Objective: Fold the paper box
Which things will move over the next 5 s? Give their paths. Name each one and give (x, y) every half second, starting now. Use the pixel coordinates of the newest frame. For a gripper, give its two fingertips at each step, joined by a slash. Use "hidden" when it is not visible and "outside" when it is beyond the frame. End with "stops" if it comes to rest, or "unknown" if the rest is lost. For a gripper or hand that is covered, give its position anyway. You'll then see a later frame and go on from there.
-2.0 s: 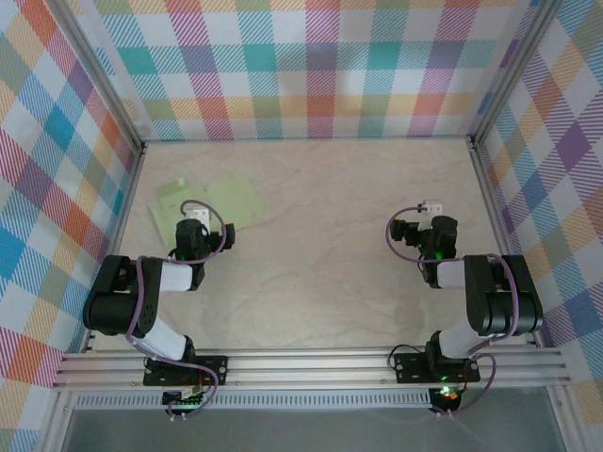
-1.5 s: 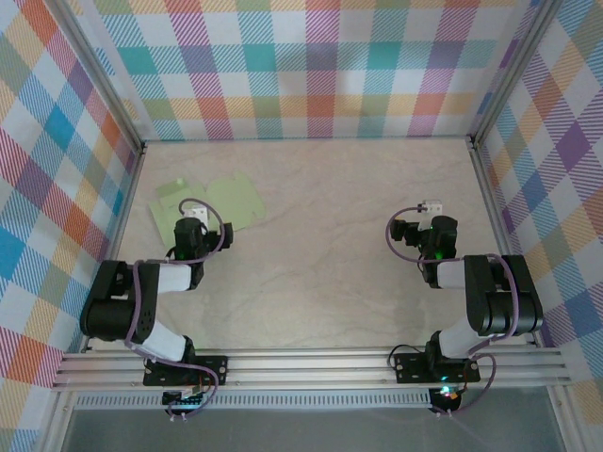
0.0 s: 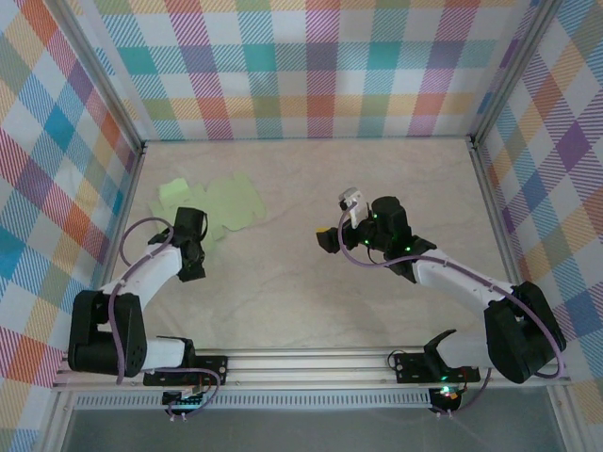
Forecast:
light green paper box: (204, 212) (204, 213) (209, 213) (236, 218) (267, 225) (293, 231) (293, 231) (293, 231) (301, 230) (313, 225) (314, 224)
robot's left gripper: (194, 270)/(189, 247) (197, 258)/(195, 246) (197, 251)/(197, 251) (220, 250)/(220, 250) (265, 266)/(266, 264) (223, 247)/(247, 222) (223, 227)/(252, 224) (241, 231)/(253, 229) (254, 231)/(256, 230) (263, 234)/(263, 234) (267, 254)/(282, 229)
robot's right gripper: (318, 230)/(341, 211) (318, 229)/(342, 210) (319, 228)/(343, 210) (318, 230)/(342, 212) (320, 225)/(347, 210) (322, 210)/(350, 205) (322, 215)/(348, 218) (323, 219)/(349, 222) (324, 218)/(350, 222) (336, 218)/(362, 227) (347, 228)/(367, 245)

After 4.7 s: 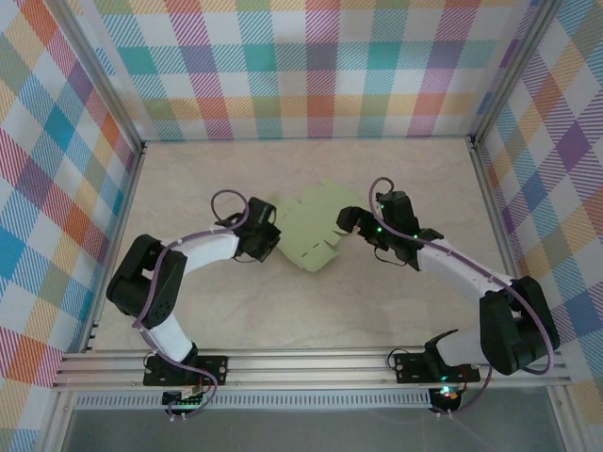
light green paper box: (318, 222) (312, 225) (306, 228) (307, 234) (312, 241) (313, 243) (313, 243) (312, 241) (309, 239) (302, 252) (307, 255)
robot's left gripper: (273, 242)/(274, 241) (244, 247)/(265, 222) (222, 236)/(251, 216) (205, 239)/(235, 219) (202, 241)/(232, 223) (222, 231)/(252, 218) (231, 222)/(260, 214) (226, 225)/(255, 217) (217, 228)/(248, 220) (218, 231)/(249, 224) (234, 237)/(264, 232)
robot's right gripper: (341, 219)/(366, 231) (345, 247)/(358, 259) (332, 262)/(335, 265) (340, 235)/(340, 235) (352, 227)/(353, 226) (351, 212)/(376, 213) (350, 256)/(367, 273) (342, 262)/(347, 268) (350, 237)/(351, 237) (349, 234)/(349, 234) (346, 224)/(368, 221)

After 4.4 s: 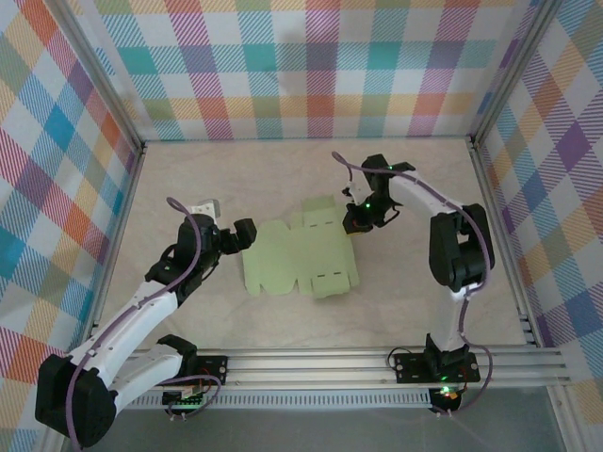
light green paper box: (301, 251) (306, 255) (311, 258) stops
robot's left gripper: (217, 230)/(248, 223) (231, 236)/(261, 231) (261, 234)/(288, 232) (282, 244)/(298, 242) (284, 251)/(293, 249) stops
robot's right gripper: (347, 233)/(347, 233) (344, 227)/(362, 224) (354, 241)/(377, 244) (355, 248)/(365, 249) (356, 241)/(369, 242) (356, 243)/(359, 243) (358, 245)/(358, 245) (351, 242)/(351, 242) (354, 241)/(354, 241) (347, 243)/(347, 243) (340, 240)/(350, 238)

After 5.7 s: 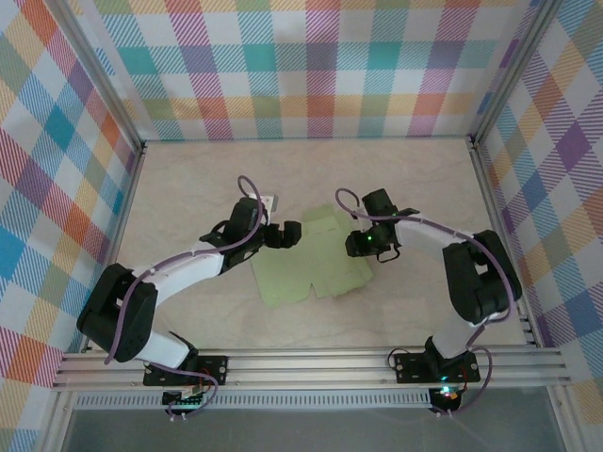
light green paper box: (310, 257) (310, 256) (301, 248) (301, 253) (301, 252) (301, 253) (302, 254) (302, 255) (305, 250) (307, 247) (304, 244)
robot's left gripper: (267, 224)/(296, 227) (268, 200)/(294, 206) (305, 178)/(316, 189) (310, 188)/(315, 195) (312, 191)/(316, 197) (310, 186)/(315, 192) (314, 191)/(315, 192) (318, 199)/(318, 199) (330, 204)/(330, 204) (330, 199)/(330, 200) (323, 190)/(323, 191)
robot's right gripper: (350, 250)/(360, 248) (354, 245)/(354, 245) (341, 226)/(341, 226) (339, 231)/(339, 231) (339, 230)/(339, 230) (339, 231)/(339, 231) (340, 231)/(340, 231) (341, 231)/(341, 231) (341, 229)/(341, 229) stops

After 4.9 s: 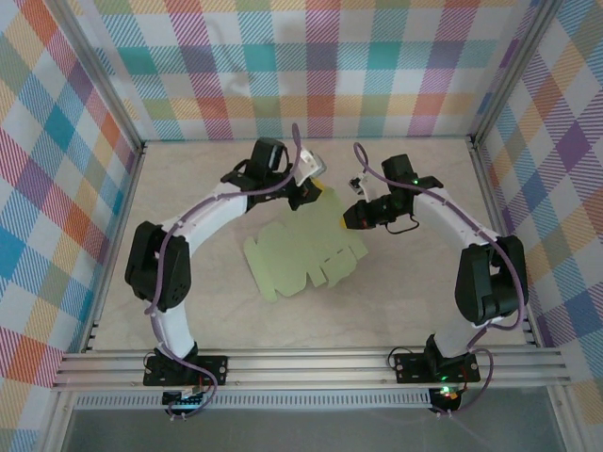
robot's left gripper: (324, 191)/(324, 191) (321, 200)/(322, 200) (330, 203)/(331, 204) (327, 197)/(334, 207) (291, 188)/(303, 205) (269, 203)/(277, 215) (278, 211)/(279, 213) (283, 213)/(283, 213) (298, 222)/(298, 222) (308, 224)/(308, 224) (299, 209)/(299, 209)

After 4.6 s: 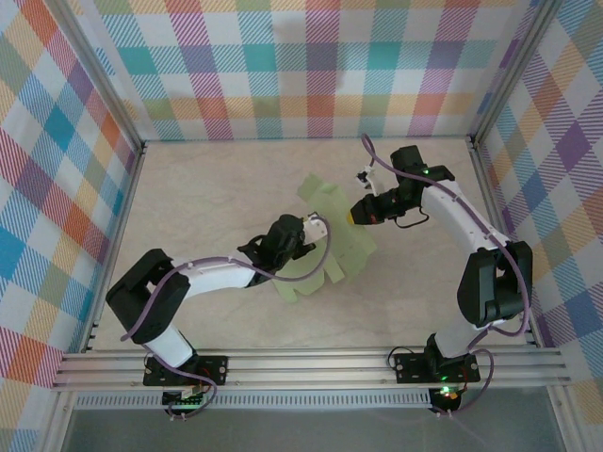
light green paper box: (315, 240) (316, 242) (317, 244) (318, 244) (320, 248) (323, 251) (327, 250) (319, 252) (307, 252) (301, 253) (301, 253)
robot's left gripper: (306, 223)/(306, 223) (301, 211)/(301, 211) (309, 227)/(309, 227) (312, 225)/(313, 228) (283, 199)/(308, 220) (247, 202)/(275, 208) (250, 210)/(277, 214) (232, 205)/(258, 201) (226, 206)/(251, 199) (215, 210)/(238, 199) (237, 214)/(249, 207)
robot's right gripper: (349, 220)/(350, 220) (349, 216)/(349, 216) (350, 221)/(350, 221) (350, 221)/(350, 221) (357, 214)/(357, 214) (357, 229)/(357, 228) (361, 222)/(361, 222) (345, 223)/(345, 223) (320, 219)/(320, 219) (305, 217)/(305, 217) (307, 221)/(307, 221)

